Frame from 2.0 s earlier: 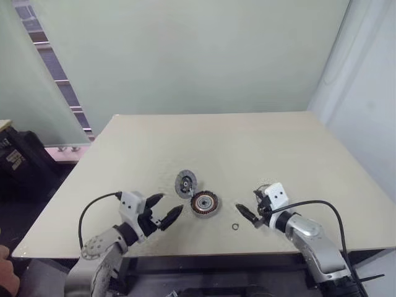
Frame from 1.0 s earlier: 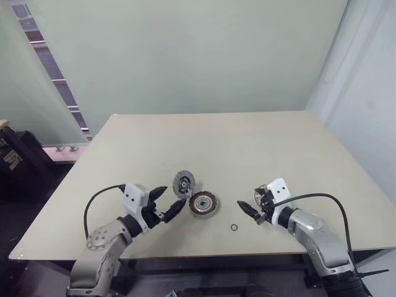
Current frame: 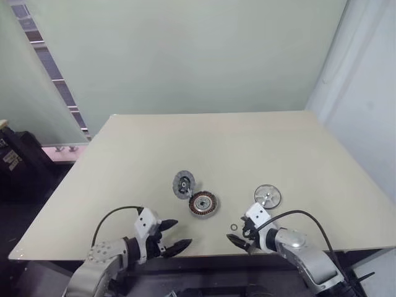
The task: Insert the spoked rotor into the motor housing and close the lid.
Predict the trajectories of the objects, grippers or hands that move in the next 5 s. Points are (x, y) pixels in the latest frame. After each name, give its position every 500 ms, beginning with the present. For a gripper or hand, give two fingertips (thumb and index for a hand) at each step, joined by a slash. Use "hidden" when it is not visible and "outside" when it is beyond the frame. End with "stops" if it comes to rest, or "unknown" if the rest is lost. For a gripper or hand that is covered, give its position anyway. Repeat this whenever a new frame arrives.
small black ring: (233, 227) (233, 227) (233, 225) (218, 214) (203, 204) (198, 204) stops
left gripper: (178, 222)/(192, 239) (181, 224)/(194, 244) (181, 223)/(194, 243) (175, 217)/(189, 235) (169, 211)/(184, 227) (166, 211)/(183, 227) (166, 209)/(183, 226) stops
right gripper: (226, 235)/(241, 218) (230, 230)/(238, 225) (231, 226)/(235, 223) (216, 216)/(220, 213) (201, 206)/(205, 203) (196, 205)/(200, 202) (194, 205)/(197, 202) stops

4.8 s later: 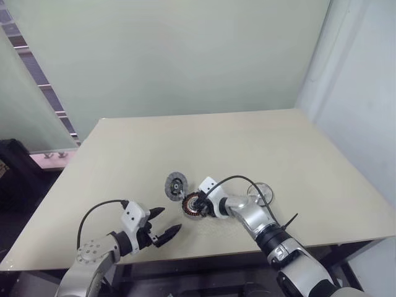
silver spoked rotor: (260, 194) (260, 194) (260, 194) (260, 194) (259, 194) (259, 194) (257, 193) (245, 188) (230, 181) (210, 184) (198, 196)
left gripper: (165, 208)/(182, 224) (166, 207)/(182, 224) (167, 206)/(184, 222) (172, 203)/(188, 220) (179, 200)/(193, 218) (180, 201)/(194, 219) (180, 202)/(194, 219) (176, 204)/(191, 220) (172, 206)/(187, 222) (168, 209)/(184, 224) (165, 212)/(181, 226)
right gripper: (193, 206)/(197, 202) (193, 206)/(198, 200) (197, 197)/(205, 190) (223, 178)/(236, 170) (268, 177)/(283, 177) (265, 189)/(272, 188) (256, 192)/(259, 190) (243, 188)/(246, 186) (230, 183)/(233, 180) (210, 185)/(213, 183) (198, 197)/(201, 195)
human hand: outside outside outside outside (9, 191)/(35, 200) (9, 211)/(41, 224) (6, 216)/(33, 231) outside outside outside outside

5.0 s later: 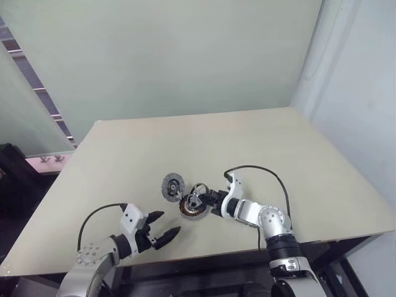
silver spoked rotor: (198, 196) (196, 198) (193, 199) (192, 199) (193, 203) (194, 212) (197, 211) (197, 211) (195, 211) stops
right gripper: (198, 197)/(201, 195) (196, 199)/(199, 196) (192, 200)/(195, 198) (186, 200)/(190, 198) (191, 205)/(194, 203) (200, 214)/(203, 212) (194, 214)/(198, 212) (194, 213)/(198, 211) (196, 212)/(200, 210) (196, 212)/(200, 210) (202, 213)/(205, 211)

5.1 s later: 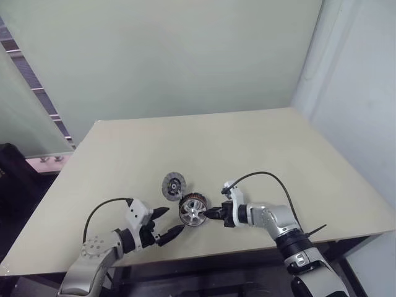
silver spoked rotor: (193, 213) (192, 196) (193, 199) (192, 202) (190, 203) stops
left gripper: (170, 208)/(185, 225) (172, 208)/(187, 225) (172, 209)/(187, 225) (171, 210)/(187, 226) (172, 209)/(187, 226) (172, 209)/(187, 225) (171, 208)/(186, 224) (168, 208)/(184, 223) (166, 214)/(182, 229) stops
right gripper: (203, 213)/(206, 212) (200, 200)/(204, 199) (201, 203)/(204, 201) (201, 204)/(203, 202) (200, 201)/(204, 200) (205, 190)/(210, 189) (197, 199)/(201, 196) (198, 199)/(202, 196) (199, 220)/(202, 206) (201, 224)/(202, 206) (202, 221)/(201, 201)

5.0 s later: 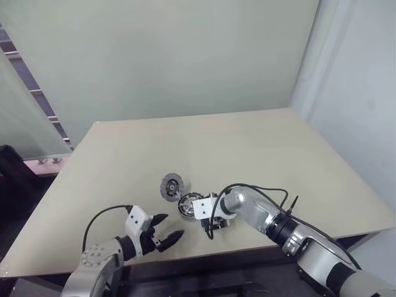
silver spoked rotor: (192, 205) (194, 201) (194, 200) (194, 200) (194, 200) (194, 200) (194, 200) (194, 199) (205, 206) (203, 213) (200, 212)
motor housing with copper coils: (192, 206) (194, 203) (194, 202) (194, 202) (194, 202) (194, 202) (194, 202) (194, 201) (205, 208) (203, 215) (200, 214)
grey round motor lid: (172, 187) (180, 180) (179, 179) (179, 179) (179, 179) (179, 179) (179, 179) (181, 179) (196, 182) (206, 186) (206, 185)
left gripper: (168, 215)/(184, 230) (169, 215)/(185, 230) (170, 213)/(186, 228) (171, 212)/(187, 228) (171, 214)/(187, 229) (165, 213)/(182, 228) (160, 213)/(177, 227) (161, 212)/(178, 226) (164, 211)/(181, 225) (170, 210)/(187, 224) (165, 212)/(183, 226)
right gripper: (202, 220)/(200, 200) (200, 216)/(200, 193) (199, 216)/(201, 190) (207, 223)/(208, 198) (198, 215)/(199, 195) (196, 214)/(197, 195) (194, 213)/(196, 194) (194, 213)/(196, 189) (200, 219)/(209, 196) (195, 224)/(212, 204) (190, 222)/(209, 203)

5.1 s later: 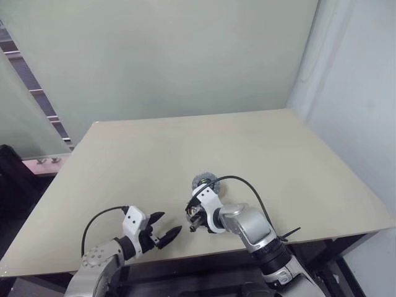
grey round motor lid: (206, 185) (203, 187) (204, 187) (204, 187) (204, 187) (205, 189) (213, 189) (212, 191) (208, 191) stops
left gripper: (165, 213)/(182, 226) (165, 211)/(182, 224) (165, 210)/(182, 223) (165, 209)/(182, 223) (165, 209)/(182, 223) (158, 212)/(176, 225) (158, 212)/(175, 225) (158, 212)/(176, 224) (155, 210)/(173, 222) (146, 207)/(165, 217) (147, 207)/(166, 216)
right gripper: (190, 222)/(209, 203) (195, 224)/(205, 205) (202, 226)/(203, 206) (204, 228)/(199, 205) (204, 228)/(199, 204) (201, 226)/(198, 201) (190, 223)/(202, 200) (185, 220)/(201, 201) (186, 213)/(199, 196) (184, 195)/(197, 179) (221, 168)/(228, 159)

